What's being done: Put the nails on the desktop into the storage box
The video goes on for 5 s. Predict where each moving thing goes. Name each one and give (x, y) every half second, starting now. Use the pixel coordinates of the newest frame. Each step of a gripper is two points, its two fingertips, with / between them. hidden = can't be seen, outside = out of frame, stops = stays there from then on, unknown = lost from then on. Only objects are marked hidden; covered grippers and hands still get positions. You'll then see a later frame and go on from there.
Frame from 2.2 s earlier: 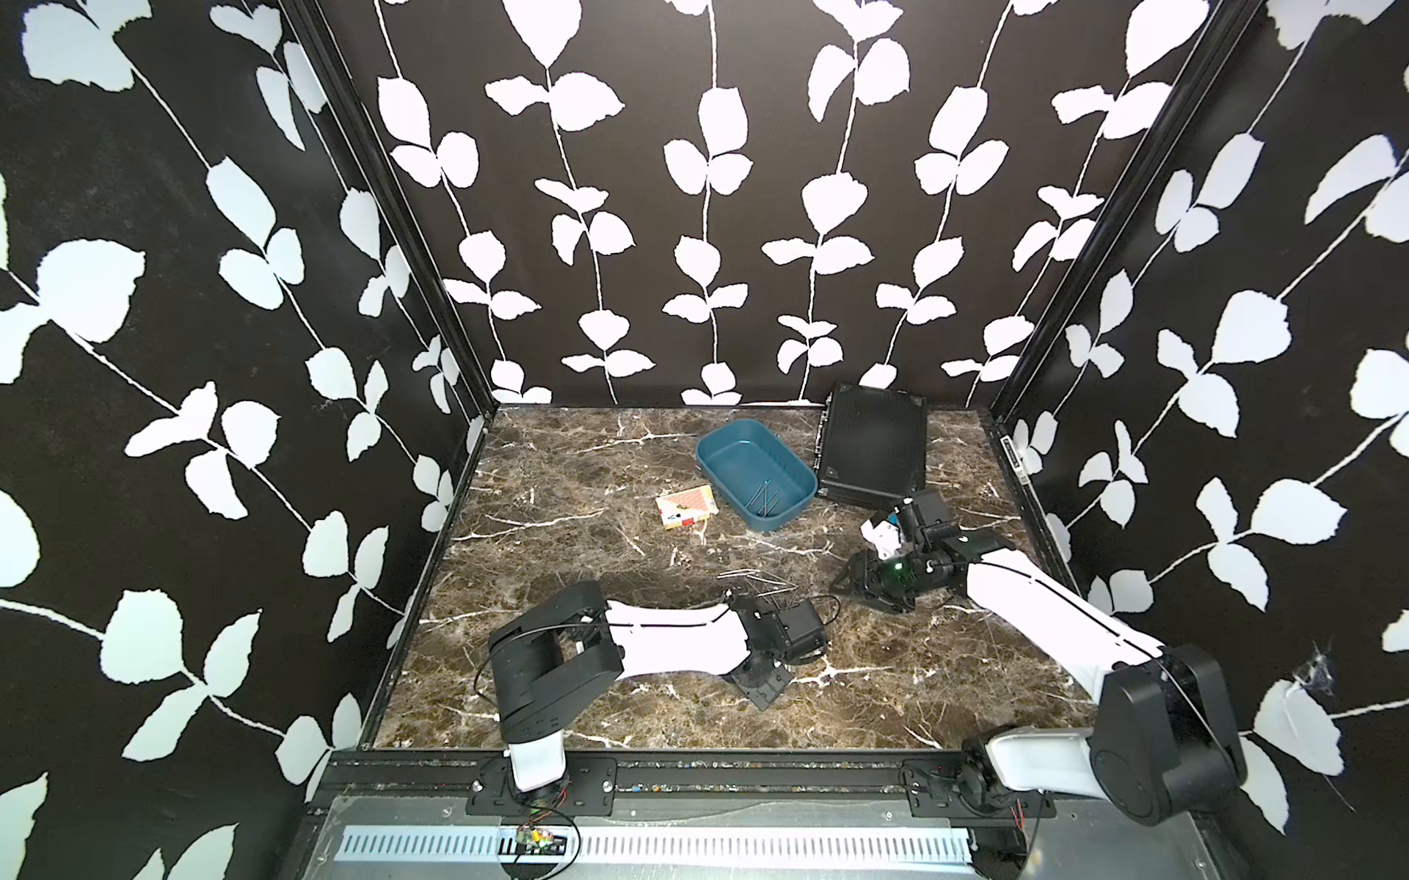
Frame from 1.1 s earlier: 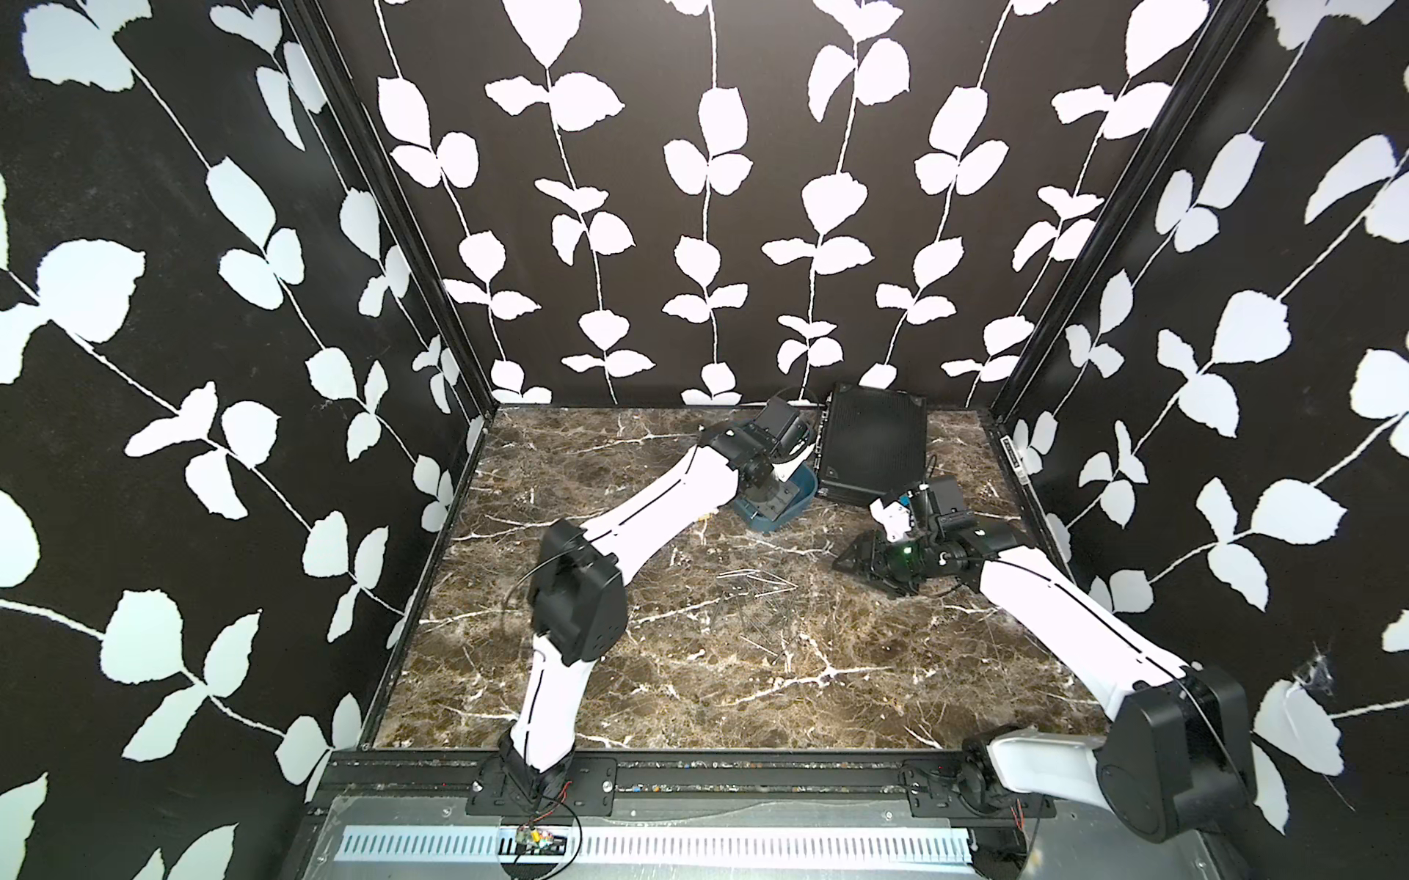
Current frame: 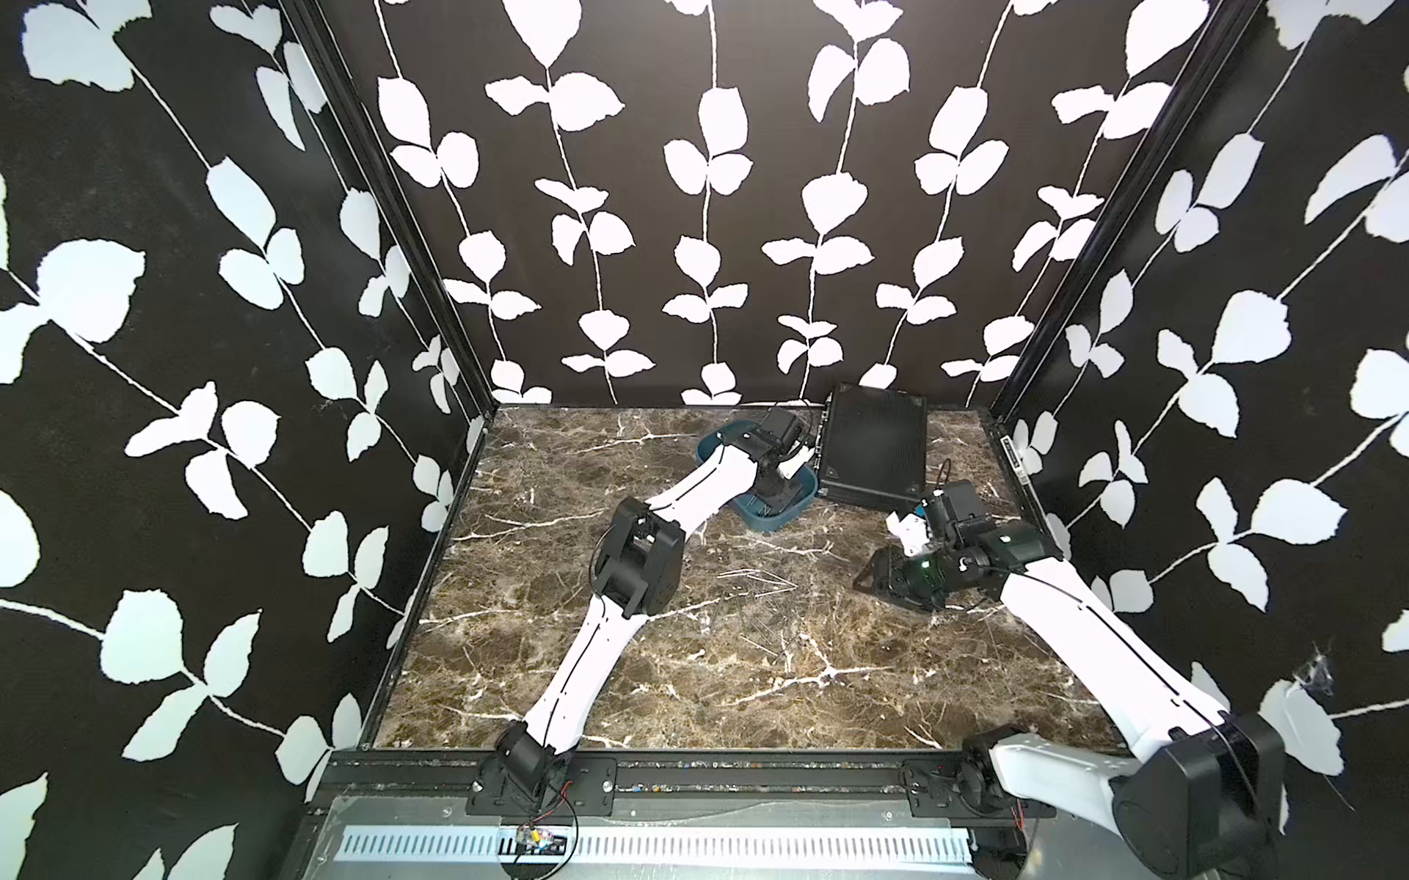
robot's left gripper: (782, 495)/(783, 496) (774, 490)/(788, 499) (705, 541)/(725, 548) (667, 598)/(688, 600) (666, 601)/(688, 604) (674, 604)/(695, 608) (679, 599)/(700, 603) stops
robot's right gripper: (852, 584)/(874, 594) (848, 587)/(870, 596) (789, 636)/(810, 628) (772, 633)/(795, 629) (777, 646)/(801, 648) (780, 655)/(802, 655) (798, 652)/(819, 652) (800, 653)/(823, 654) (801, 661)/(819, 646) (819, 680)/(824, 655) (820, 695)/(823, 668)

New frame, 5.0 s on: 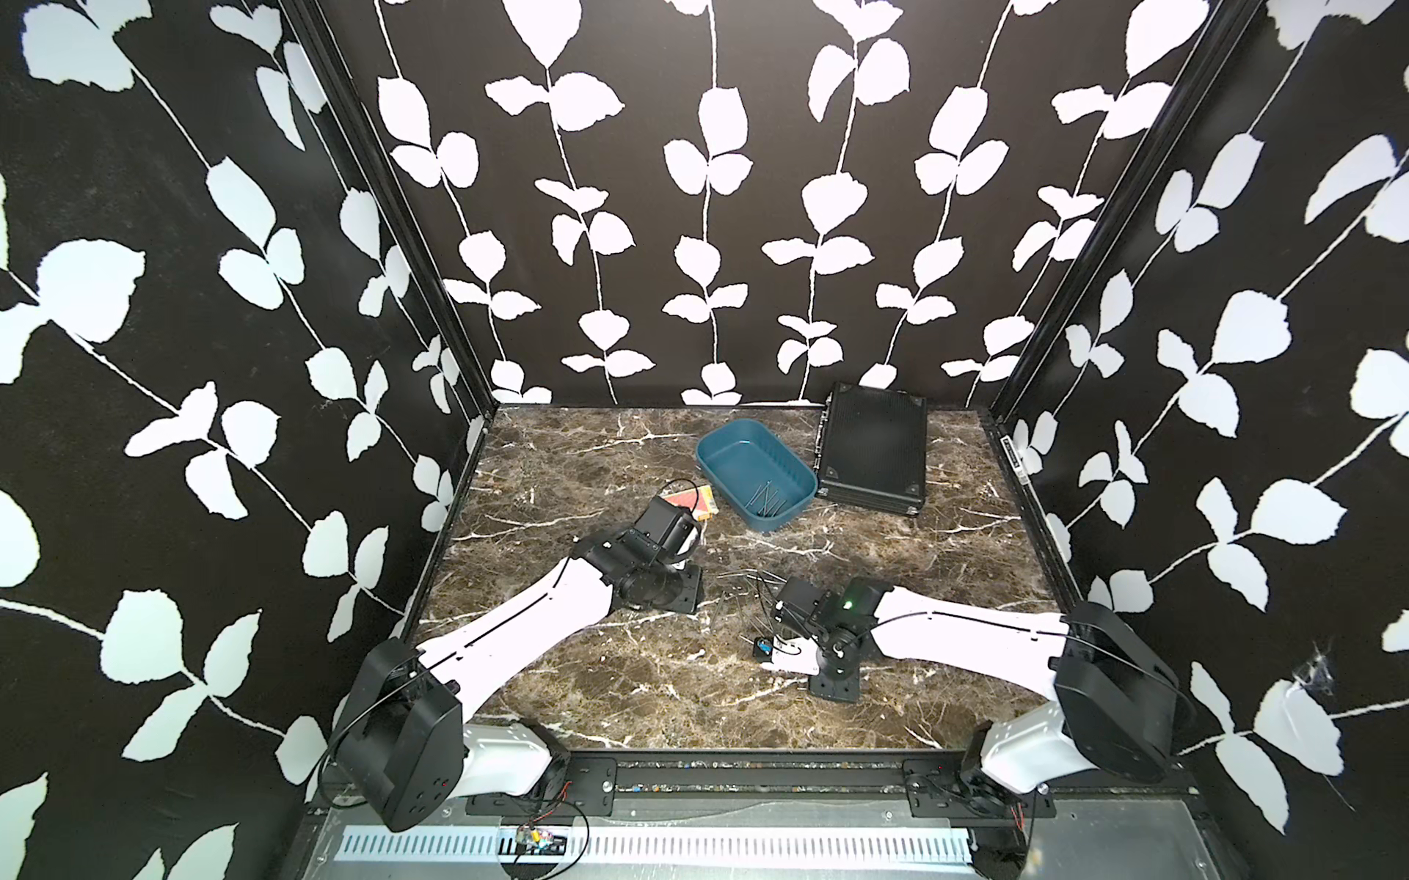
robot's left gripper: (680, 593)/(702, 596) (678, 597)/(700, 600) (678, 597)/(700, 600) (682, 595)/(704, 599) (689, 578)/(713, 582) (695, 560)/(719, 563) (678, 570)/(703, 574) (672, 584)/(696, 587) (680, 585)/(704, 589) (706, 614)/(729, 620) (737, 620)/(757, 627)
robot's right gripper: (820, 695)/(823, 668) (817, 701)/(819, 675) (817, 690)/(818, 684) (818, 685)/(818, 685) (821, 613)/(821, 613) (776, 494)/(776, 494) (765, 474)/(765, 474) (766, 484)/(766, 484) (766, 475)/(776, 483) (807, 526)/(822, 530) (825, 574)/(840, 577)

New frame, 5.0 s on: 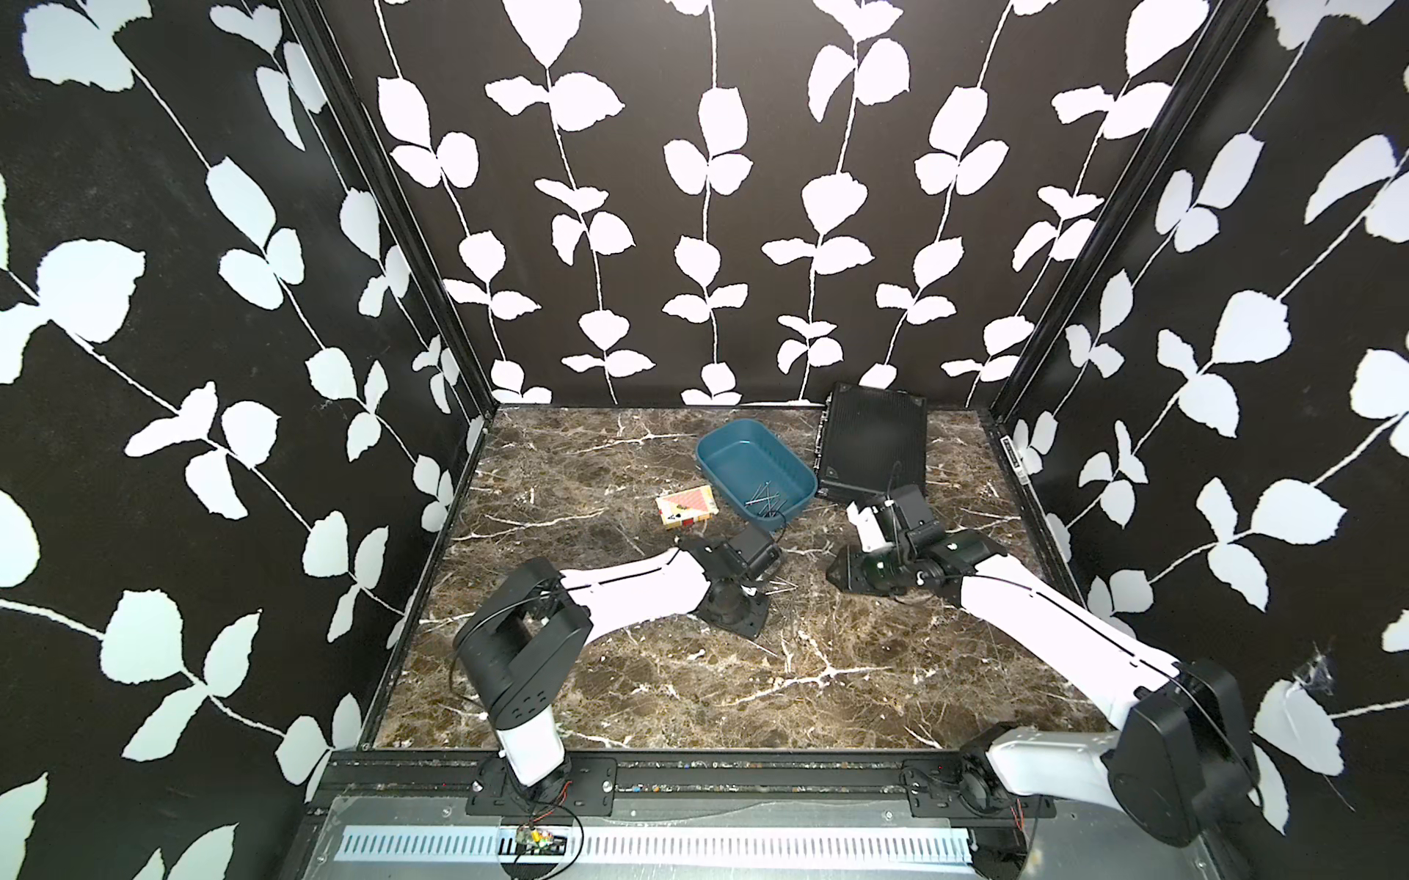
robot's left gripper: (737, 620)/(757, 627) (730, 633)/(750, 638) (677, 622)/(698, 621) (671, 628)/(693, 627) (666, 627)/(687, 626) (659, 632)/(681, 630) (659, 633)/(681, 632) (656, 612)/(678, 608) (651, 608)/(673, 605) (661, 592)/(682, 590) (673, 592)/(693, 591)
robot's right gripper: (825, 574)/(840, 577) (798, 619)/(810, 611) (763, 657)/(772, 643) (765, 660)/(774, 645) (762, 662)/(769, 649) (763, 663)/(764, 659) (774, 665)/(774, 665) (765, 527)/(765, 527) (749, 478)/(749, 478) (765, 485)/(765, 485) (764, 475)/(772, 483)

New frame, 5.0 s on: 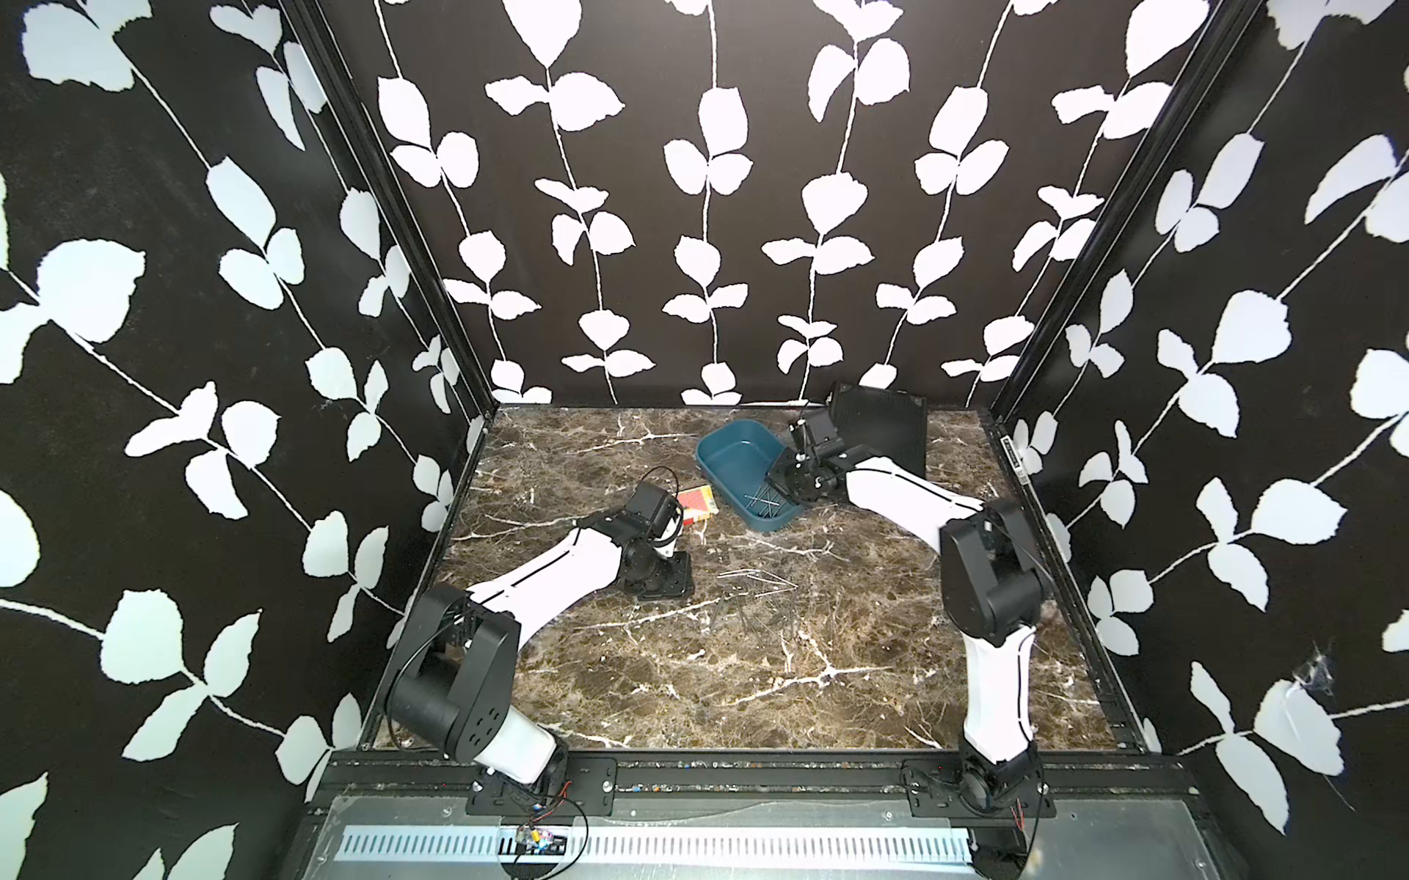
robot's left gripper: (673, 592)/(693, 591) (682, 564)/(702, 566) (705, 581)/(720, 585) (703, 607)/(719, 612) (702, 607)/(718, 611) (701, 608)/(716, 613) (697, 607)/(712, 612) (699, 608)/(715, 613) stops
robot's right gripper: (764, 475)/(772, 483) (769, 509)/(781, 513) (803, 552)/(816, 554) (801, 563)/(813, 565) (801, 561)/(813, 564) (800, 560)/(812, 563) (800, 557)/(811, 560) (798, 558)/(810, 561) (800, 566)/(812, 569) stops

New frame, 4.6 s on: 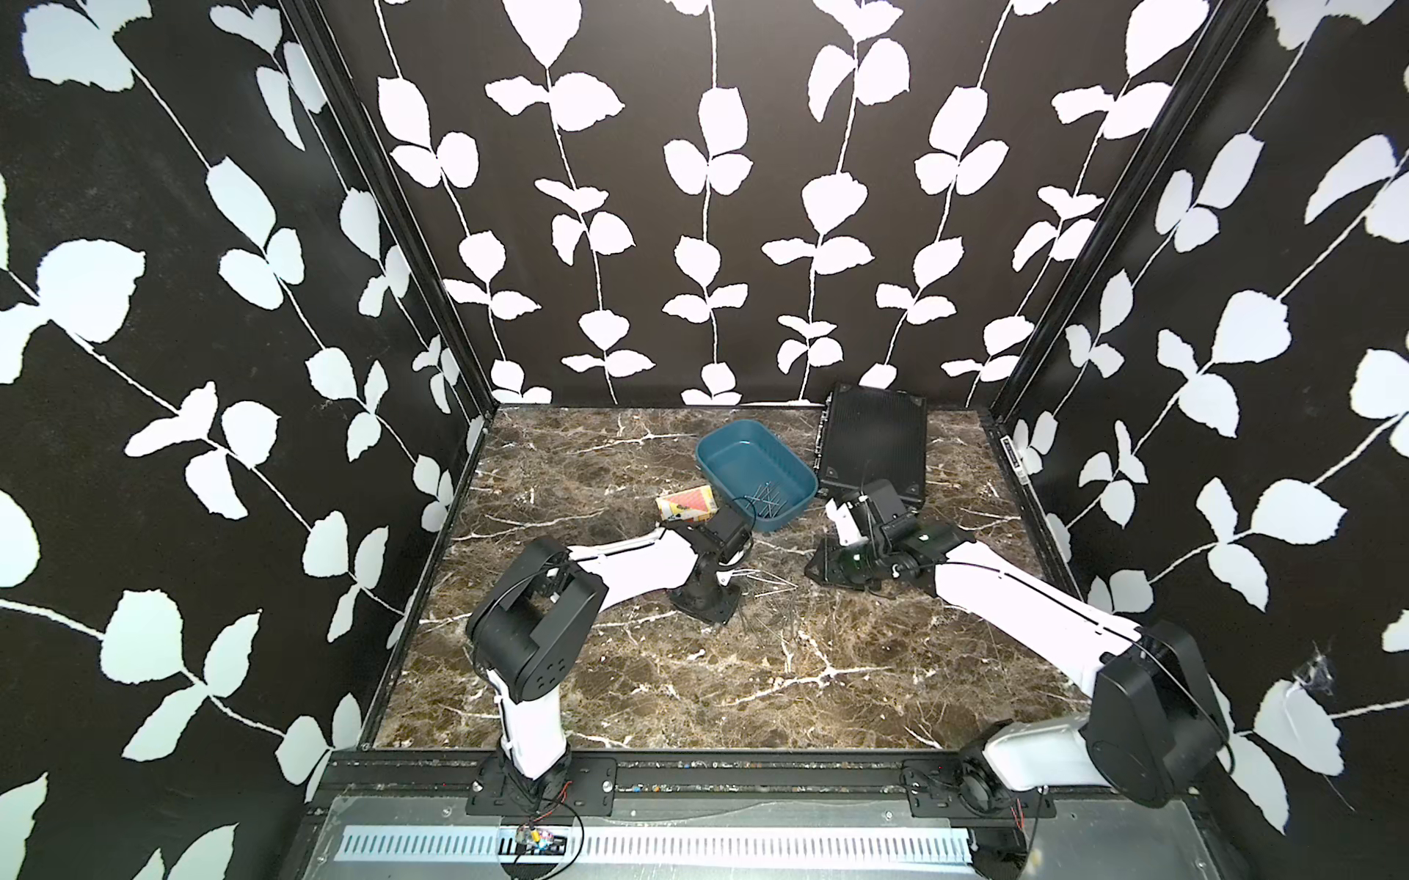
robot's left gripper: (711, 615)/(715, 617) (708, 614)/(718, 618) (708, 619)/(709, 620) (703, 610)/(704, 610) (693, 577)/(694, 577) (751, 485)/(752, 485) (765, 503)/(766, 504) (760, 501)/(773, 506) (702, 589)/(725, 598) (704, 604)/(726, 612) (709, 613)/(731, 621)

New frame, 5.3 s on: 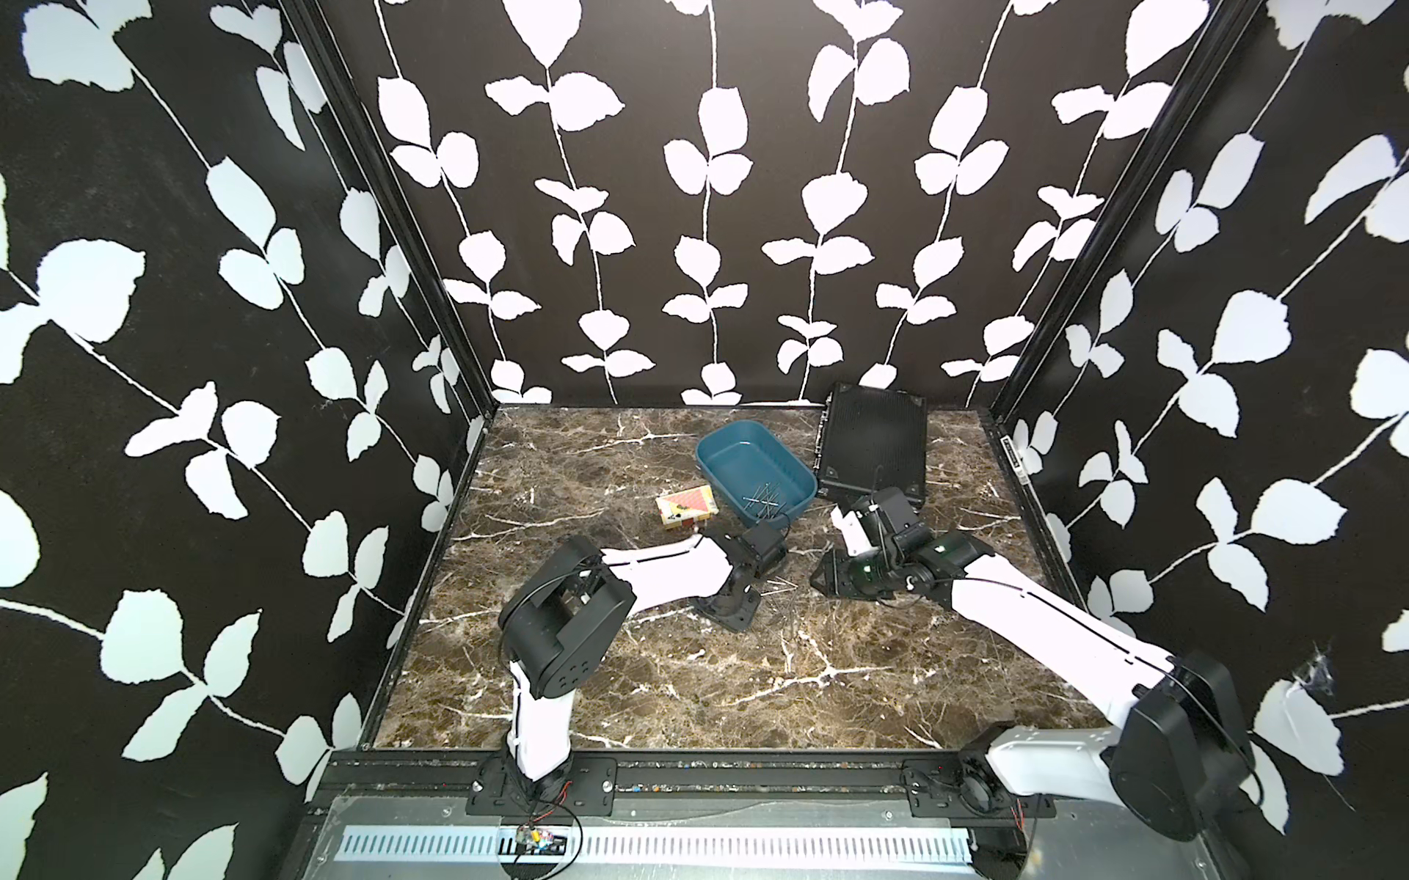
robot's left gripper: (715, 614)/(732, 623) (724, 622)/(724, 622) (694, 553)/(694, 553) (767, 478)/(767, 478) (771, 505)/(772, 506) (766, 497)/(780, 504) (701, 544)/(719, 553) (682, 566)/(702, 575) stops
robot's right gripper: (809, 581)/(826, 583) (803, 577)/(820, 579) (802, 566)/(820, 568) (814, 561)/(832, 563) (832, 564)/(851, 566) (818, 584)/(837, 587) (778, 637)/(796, 630) (761, 634)/(775, 624) (762, 634)/(771, 623) (760, 638)/(763, 633) (764, 636)/(764, 636)

